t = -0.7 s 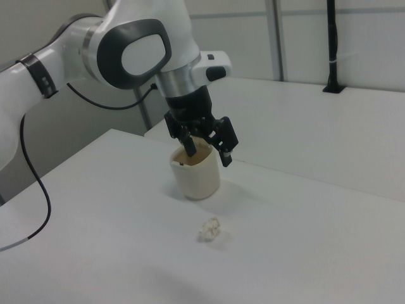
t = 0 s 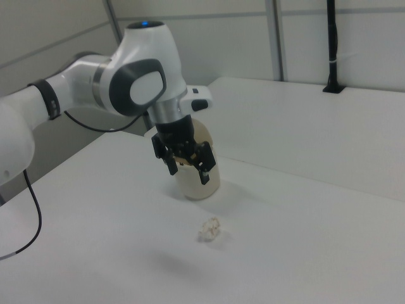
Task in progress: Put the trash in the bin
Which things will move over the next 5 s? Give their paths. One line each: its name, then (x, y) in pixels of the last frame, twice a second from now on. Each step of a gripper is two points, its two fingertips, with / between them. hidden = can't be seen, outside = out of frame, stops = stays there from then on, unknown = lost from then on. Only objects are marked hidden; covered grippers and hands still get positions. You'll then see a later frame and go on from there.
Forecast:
crumpled white paper ball: (209, 229) (209, 229) (209, 229) (210, 229) (210, 229) (211, 228) (212, 201) (205, 179) (192, 167) (180, 155) hidden
gripper: (205, 181)/(176, 173) (205, 206)/(180, 198) (208, 224)/(184, 217) (221, 237)/(198, 229) (222, 240)/(201, 233) (218, 237)/(209, 234) (223, 205)/(215, 202) (214, 175)/(206, 173) (182, 163)/(175, 160) (178, 154)/(173, 151) (184, 155)/(170, 146)

